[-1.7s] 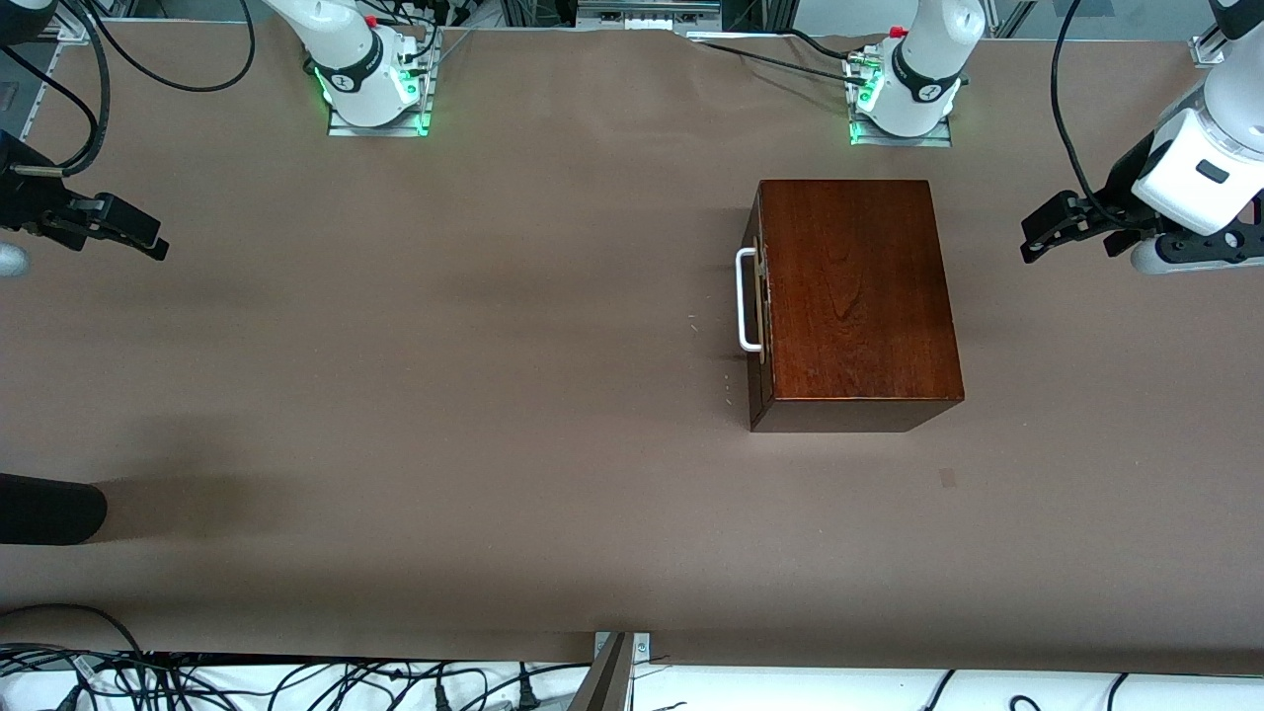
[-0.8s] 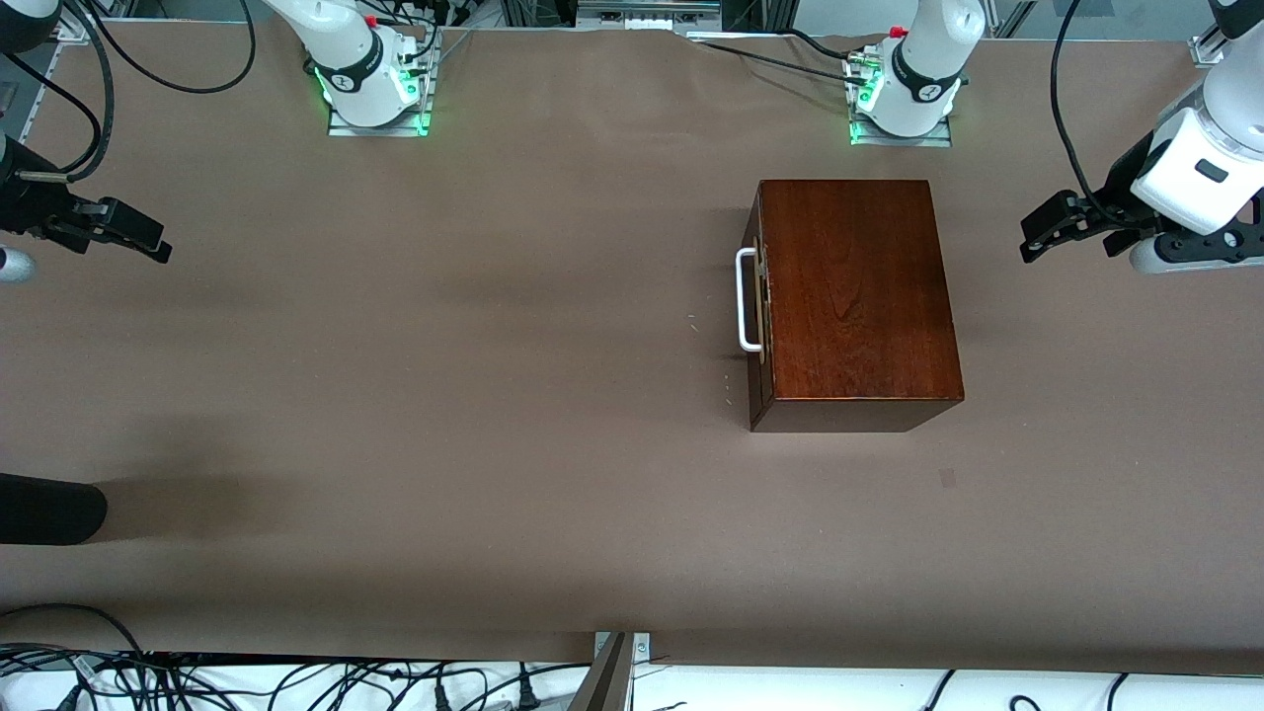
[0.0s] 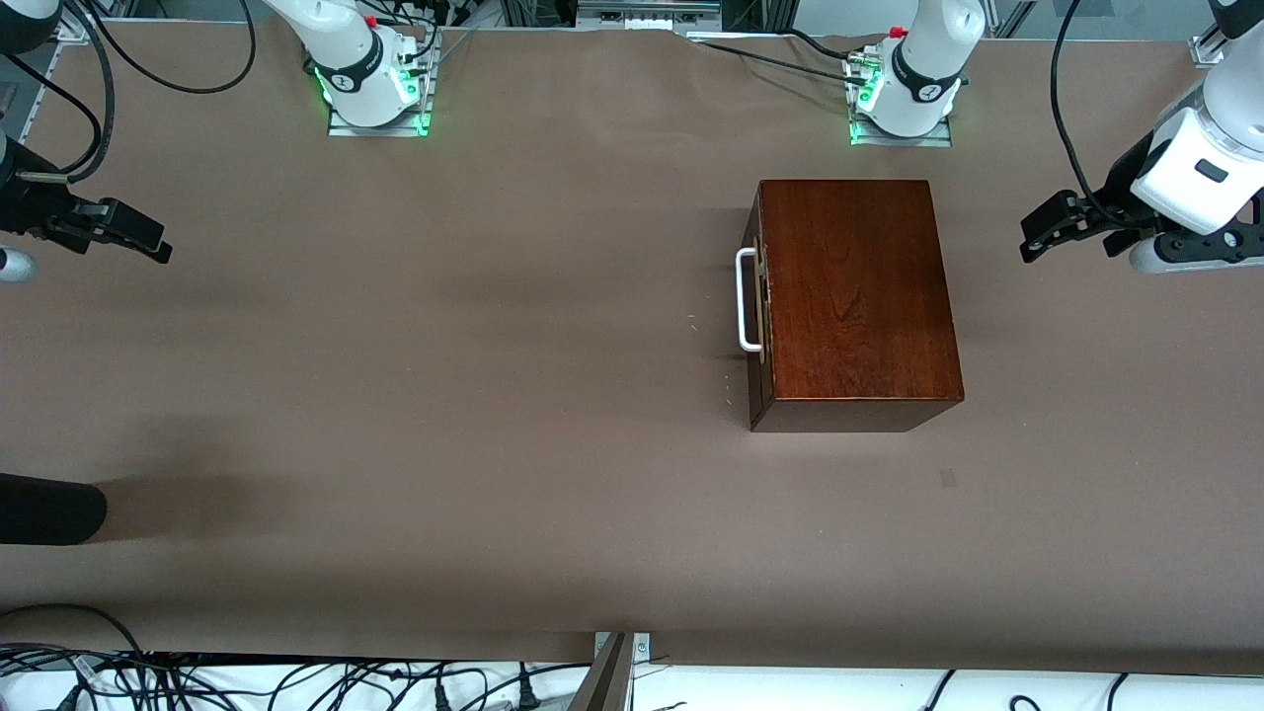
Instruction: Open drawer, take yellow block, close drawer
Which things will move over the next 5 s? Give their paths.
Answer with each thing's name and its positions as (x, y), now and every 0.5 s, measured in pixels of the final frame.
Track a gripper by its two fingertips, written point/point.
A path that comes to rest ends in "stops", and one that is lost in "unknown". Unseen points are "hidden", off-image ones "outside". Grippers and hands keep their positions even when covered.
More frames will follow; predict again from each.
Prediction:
robot's left gripper: (1026, 254)/(1103, 248) (1026, 254)/(1103, 248) (1026, 254)/(1103, 248) (1026, 254)/(1103, 248) (1026, 254)/(1103, 248) (1003, 251)/(1081, 248) (862, 241)/(940, 246) (701, 230)/(769, 230) (671, 279)/(729, 282) (686, 298)/(742, 300) (694, 305)/(749, 307)

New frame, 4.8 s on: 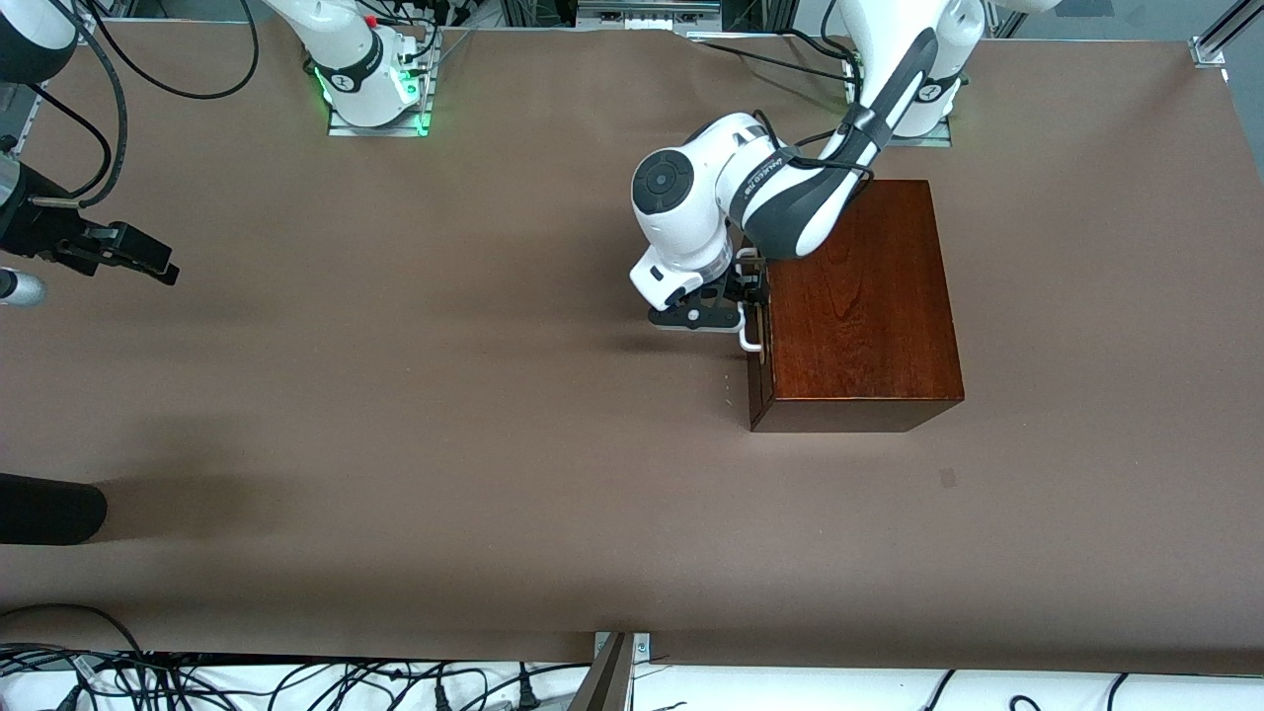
wooden drawer with white handle: (833, 300) (833, 300) (832, 300) (815, 300) (792, 300) (777, 300) (775, 300) (773, 300) (770, 300) (769, 300) (758, 298)
yellow block: hidden hidden hidden (768, 290) (755, 289) (742, 288) (739, 288) (737, 288) (735, 288) (733, 288) (723, 284)
robot's left gripper: (695, 304)/(750, 305) (693, 309)/(747, 311) (686, 315)/(741, 313) (666, 316)/(720, 312) (644, 316)/(698, 311) (627, 315)/(680, 311) (624, 314)/(678, 311) (624, 314)/(678, 311) (627, 316)/(680, 312) (620, 314)/(674, 310) (611, 309)/(666, 305)
robot's right gripper: (98, 269)/(171, 278) (100, 271)/(173, 279) (100, 271)/(173, 280) (100, 271)/(174, 280) (101, 271)/(174, 280) (101, 271)/(174, 280) (101, 271)/(174, 280) (101, 272)/(175, 281) (132, 275)/(206, 279) stops

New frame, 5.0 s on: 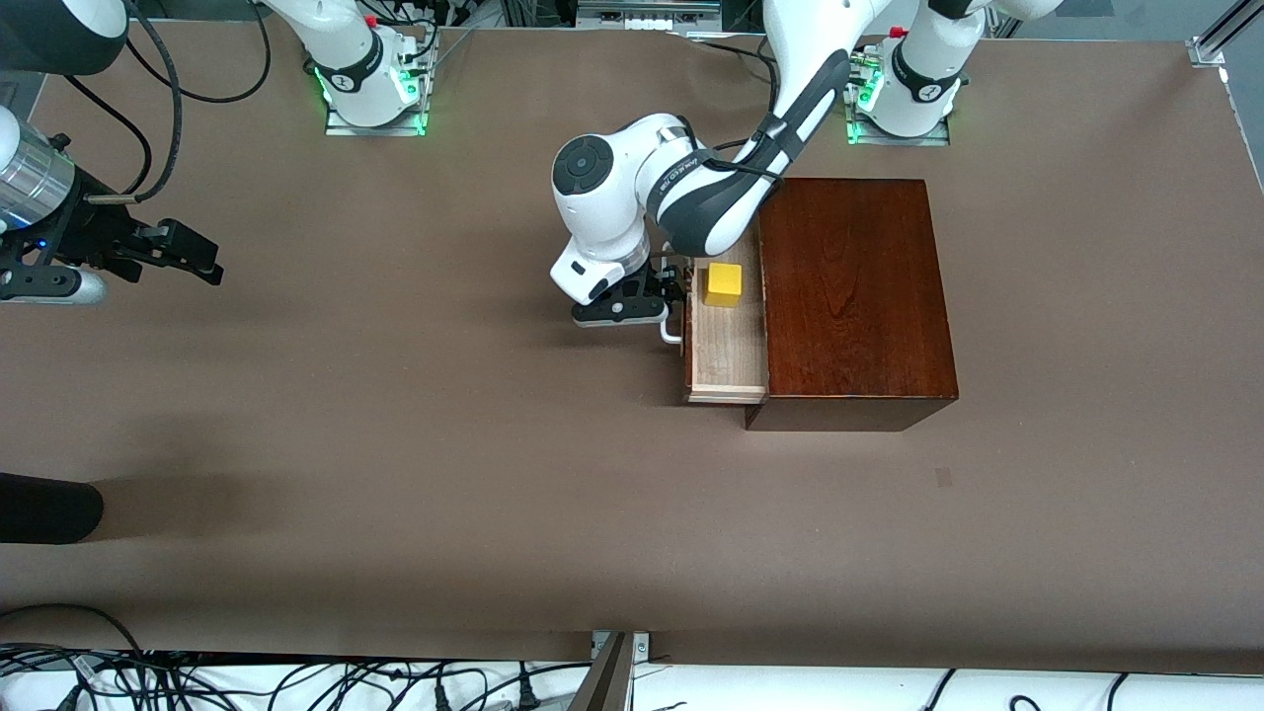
robot's left gripper: (611, 309)/(666, 305) (612, 285)/(667, 279) (627, 262)/(683, 252) (698, 269)/(765, 251) (845, 281)/(920, 269) (1006, 274)/(1082, 270) (1050, 255)/(1124, 254) (1058, 266)/(1133, 265) (1083, 280)/(1157, 275) (1077, 289)/(1151, 285) (1078, 292)/(1150, 287)
robot's right gripper: (141, 275)/(215, 278) (139, 276)/(214, 279) (140, 276)/(215, 279) (215, 275)/(291, 267) (330, 277)/(403, 257) (469, 265)/(535, 230) (579, 249)/(635, 207) (649, 248)/(693, 201) (679, 272)/(710, 219) (693, 287)/(714, 235) (703, 312)/(720, 261)

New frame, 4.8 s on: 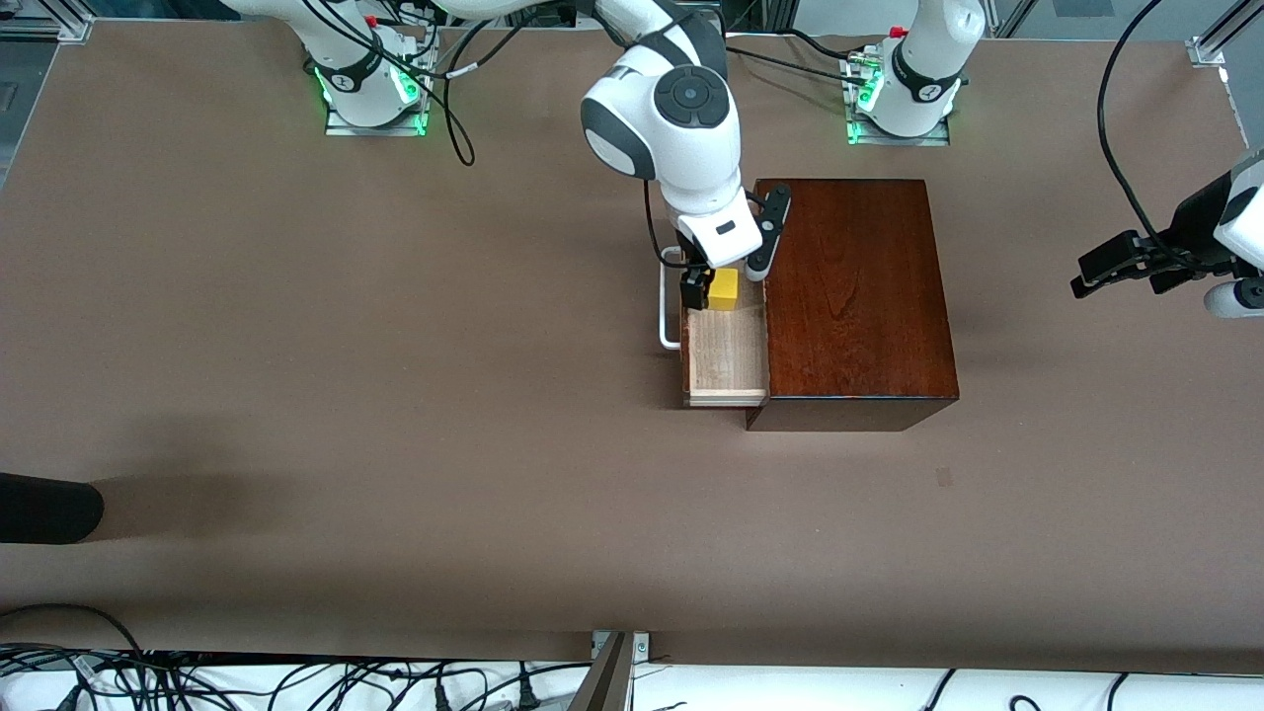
yellow block: (721, 288) (721, 288) (721, 288) (721, 288) (719, 292) (719, 292) (717, 285) (709, 275) (632, 311) (506, 340) (390, 360)
robot's right gripper: (701, 305)/(720, 254) (706, 316)/(721, 266) (713, 316)/(726, 268) (713, 316)/(725, 268) (714, 311)/(722, 281) (714, 310)/(722, 282) (711, 301)/(720, 273) (702, 288)/(712, 259) (619, 323)/(639, 292) (484, 371)/(517, 345) (360, 375)/(397, 357)

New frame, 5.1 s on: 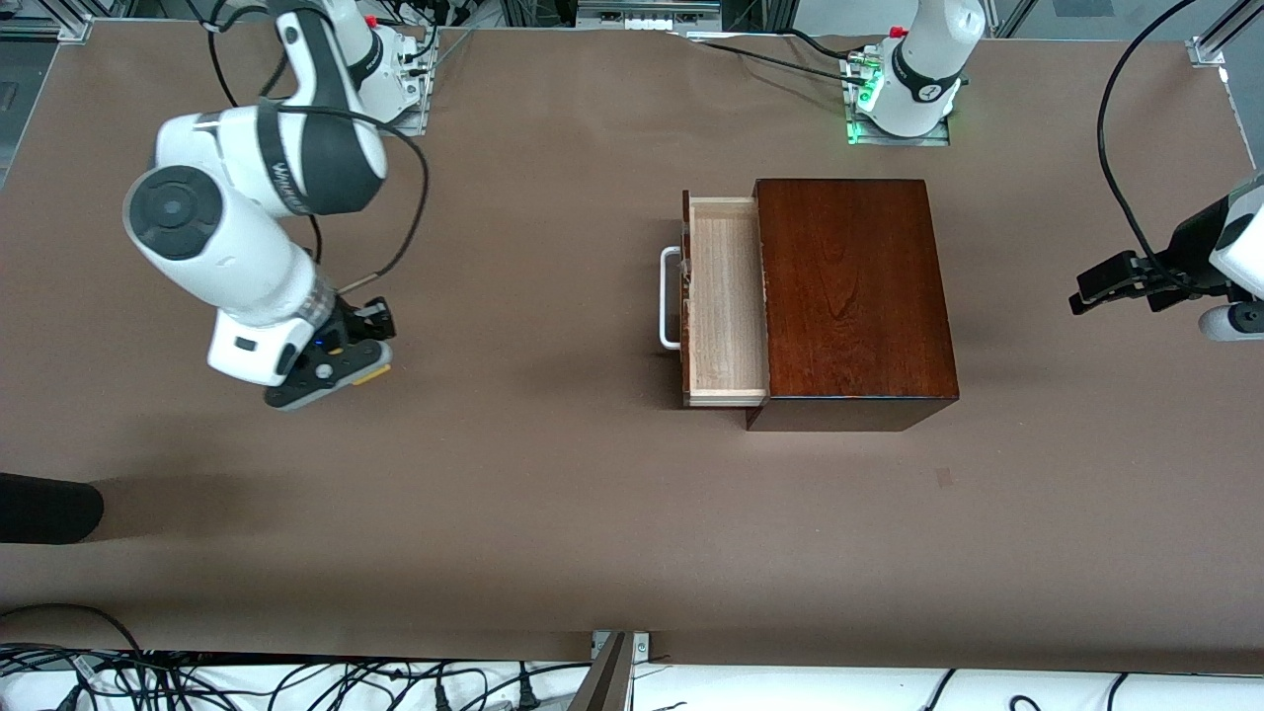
yellow block: (365, 363) (315, 358) (268, 358) (260, 334) (271, 333) (279, 346) (284, 354) stops
robot's left gripper: (1075, 306)/(1148, 303) (1019, 298)/(1093, 303) (991, 289)/(1065, 299) (1016, 290)/(1093, 298) (951, 272)/(1029, 280) (777, 259)/(848, 246) (644, 266)/(700, 236) (594, 267)/(637, 231) (623, 282)/(640, 265) (654, 297)/(654, 297) (664, 299)/(665, 298)
robot's right gripper: (341, 368)/(378, 351) (288, 361)/(326, 348) (253, 361)/(287, 354) (244, 332)/(276, 327) (261, 329)/(291, 326) (266, 346)/(295, 345) (272, 356)/(301, 355) (259, 358)/(308, 357) (246, 345)/(303, 343) (170, 297)/(237, 295) (121, 264)/(193, 263)

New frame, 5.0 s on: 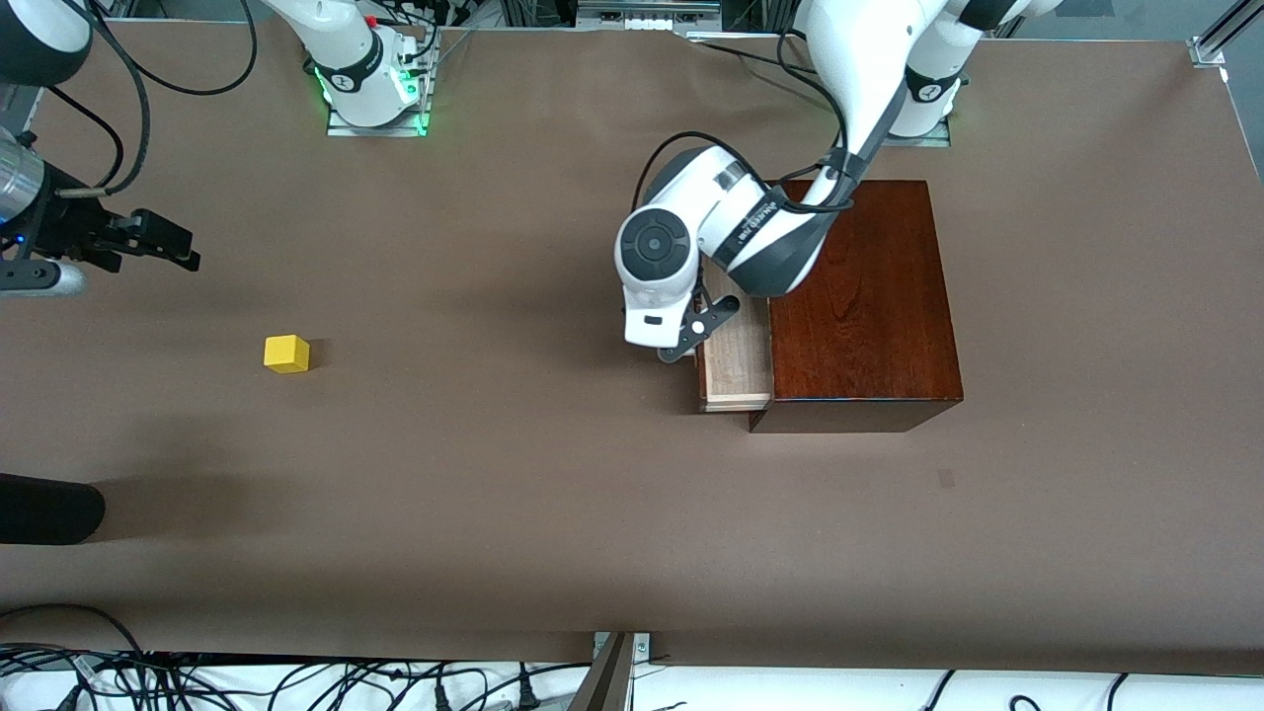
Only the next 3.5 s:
wooden drawer with white handle: (772, 302) (817, 302) (833, 302) stops
robot's left gripper: (661, 299)/(662, 298) (729, 318)/(729, 317) (730, 321)/(745, 311) (752, 307)/(806, 273) (917, 287)/(986, 268) (1020, 267)/(1096, 267) (1021, 264)/(1099, 265) (1031, 266)/(1108, 267)
robot's right gripper: (122, 266)/(194, 266) (114, 252)/(188, 251) (115, 254)/(189, 254) (111, 254)/(185, 254) (95, 253)/(169, 255) (88, 253)/(163, 255) stops

